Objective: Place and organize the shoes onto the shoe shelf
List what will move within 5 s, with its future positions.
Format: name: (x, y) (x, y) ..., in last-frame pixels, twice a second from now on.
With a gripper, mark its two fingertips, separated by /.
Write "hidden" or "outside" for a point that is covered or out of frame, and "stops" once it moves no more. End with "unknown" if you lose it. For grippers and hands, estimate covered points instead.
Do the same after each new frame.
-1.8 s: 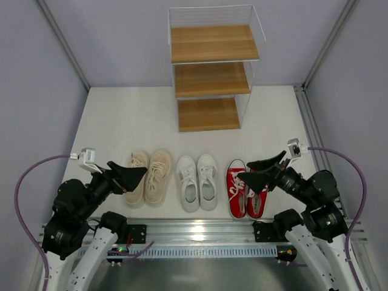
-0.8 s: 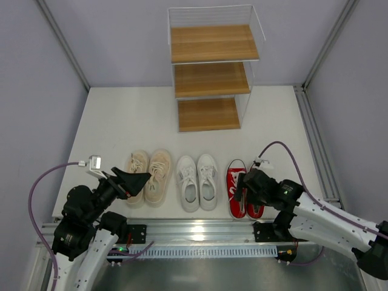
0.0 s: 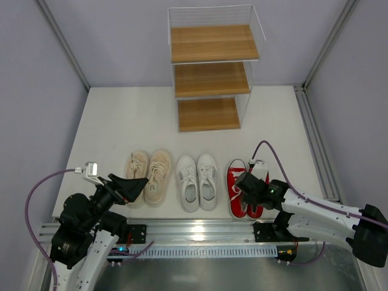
red sneaker (left foot): (237, 189) (230, 175) (221, 154) (207, 137) (202, 132) (200, 122) stops
red sneaker (right foot): (257, 190) (250, 172) (240, 150) (225, 133) (219, 128) (219, 119) stops
robot's left gripper: (135, 180)/(146, 178) (132, 181)/(144, 179) (129, 182)/(141, 180) (125, 182)/(138, 181) (124, 184)/(137, 182) (124, 185)/(137, 183) (122, 186)/(135, 184) stops
robot's right gripper: (246, 197)/(247, 197) (241, 181)/(242, 180) (232, 158)/(233, 158) (215, 139)/(216, 139) (212, 133)/(213, 133) (211, 122)/(212, 122) (211, 120)/(212, 120) (211, 120)/(212, 120) (206, 118)/(220, 119) (208, 109)/(225, 111) (194, 172)/(212, 169)

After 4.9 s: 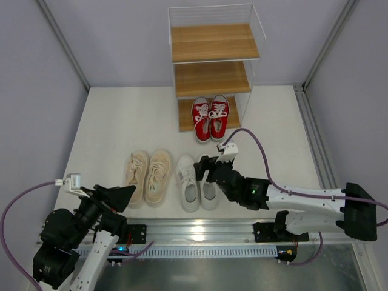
white sneaker (left foot): (188, 184) (188, 184) (188, 183) (190, 184) (196, 179) (209, 149) (209, 116) (202, 96) (201, 84) (202, 80) (202, 79)
white sneaker (right foot): (208, 181) (208, 181) (207, 181) (208, 182) (216, 177) (232, 148) (233, 115) (224, 94) (223, 83) (223, 79) (223, 78)
robot's left gripper: (120, 187)/(134, 186) (122, 188)/(136, 186) (123, 188)/(137, 186) (123, 189)/(137, 186) (123, 190)/(137, 187) (123, 190)/(137, 187) (123, 190)/(137, 187) (120, 190)/(134, 187) (116, 191)/(130, 190) (113, 192)/(128, 191) (111, 193)/(125, 192)
robot's right gripper: (196, 163)/(214, 161) (189, 187)/(208, 186) (188, 185)/(202, 184) (194, 184)/(196, 184) (204, 186)/(206, 185) (220, 157)/(221, 157) (221, 121)/(223, 121) (213, 98)/(214, 97) (212, 85)/(214, 85) (213, 82)/(214, 82) (211, 80)/(213, 80)

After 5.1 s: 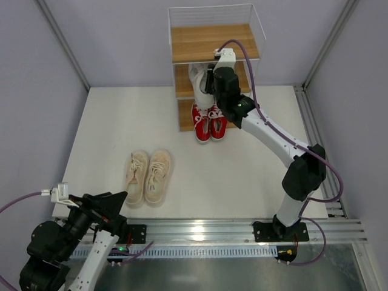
beige sneaker (right foot): (158, 178) (158, 178) (158, 178) (158, 178) (158, 178) (159, 178) (162, 175) (168, 171) (170, 170) (164, 163) (163, 161)
robot's left gripper: (111, 193)/(125, 192) (111, 193)/(125, 192) (111, 193)/(125, 192) (111, 192)/(125, 191) (101, 197)/(116, 194) (100, 198)/(116, 194) (101, 198)/(117, 194) (106, 196)/(121, 192) stops
robot's right gripper: (208, 77)/(216, 77) (211, 74)/(223, 74) (218, 70)/(232, 71) (176, 146)/(194, 140) (141, 187)/(158, 180) (148, 194)/(165, 190) (154, 195)/(172, 193) (182, 190)/(200, 184) (180, 204)/(195, 190) (166, 195)/(183, 183) (173, 188)/(191, 179)

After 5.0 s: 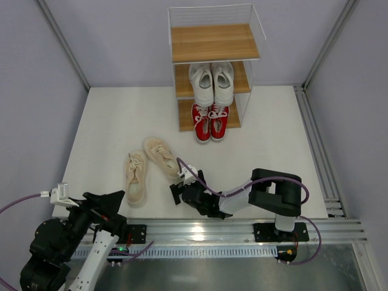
beige sneaker (right foot): (163, 161) (163, 161) (161, 160) (171, 164) (185, 153) (207, 115) (230, 58) (238, 40) (233, 42) (232, 41) (232, 39)
robot's right gripper: (174, 189)/(192, 179) (167, 179)/(183, 168) (156, 173)/(173, 163) (168, 176)/(182, 168) (184, 168)/(200, 160) (202, 140)/(222, 131) (231, 73)/(257, 71) (228, 56)/(251, 52) (226, 55)/(247, 52) (225, 54)/(246, 55) (223, 50)/(244, 51)

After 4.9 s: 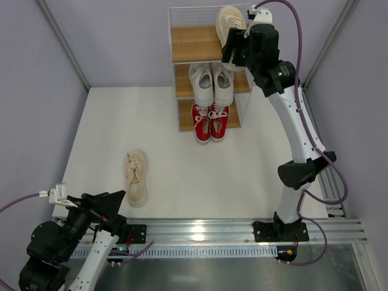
beige sneaker (left foot): (136, 178) (136, 178) (136, 178) (136, 178) (136, 178) (138, 177) (161, 178) (179, 180) stops
robot's left gripper: (108, 193)/(123, 191) (108, 193)/(123, 191) (106, 194)/(120, 192) (117, 193)/(136, 182) (122, 185)/(141, 173) (129, 193)/(145, 180) (158, 194)/(172, 183) (178, 195)/(196, 183) (174, 188)/(191, 175) (150, 184)/(164, 175) (140, 187)/(155, 180)
robot's right gripper: (224, 50)/(244, 51) (221, 40)/(248, 41) (241, 46)/(275, 47) (194, 162)/(219, 149) (204, 196)/(227, 185) (207, 201)/(229, 192) (209, 201)/(231, 193) (214, 201)/(236, 195) (208, 215)/(224, 201) (198, 204)/(212, 188) (185, 204)/(199, 188)

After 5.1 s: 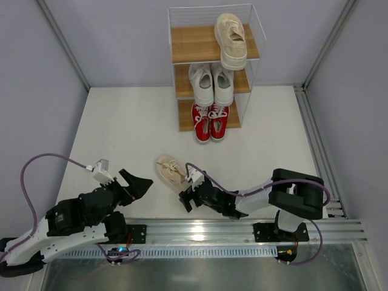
beige sneaker (left foot): (178, 179) (176, 178) (175, 178) (178, 174) (185, 165) (197, 97) (206, 35) (196, 34) (198, 33) (201, 31) (202, 30)
robot's left gripper: (137, 187)/(151, 180) (134, 188)/(148, 181) (131, 189)/(144, 181) (128, 189)/(141, 182) (127, 189)/(140, 182) (127, 189)/(141, 181) (128, 189)/(142, 182) (127, 189)/(140, 182) (127, 189)/(139, 182) (125, 190)/(136, 183) (123, 190)/(135, 183)
robot's right gripper: (180, 199)/(195, 184) (174, 193)/(191, 182) (172, 194)/(189, 185) (177, 195)/(192, 187) (186, 184)/(202, 174) (195, 119)/(219, 112) (190, 63)/(215, 58) (193, 58)/(216, 53) (191, 55)/(213, 51) (192, 54)/(214, 52) (192, 50)/(214, 48)

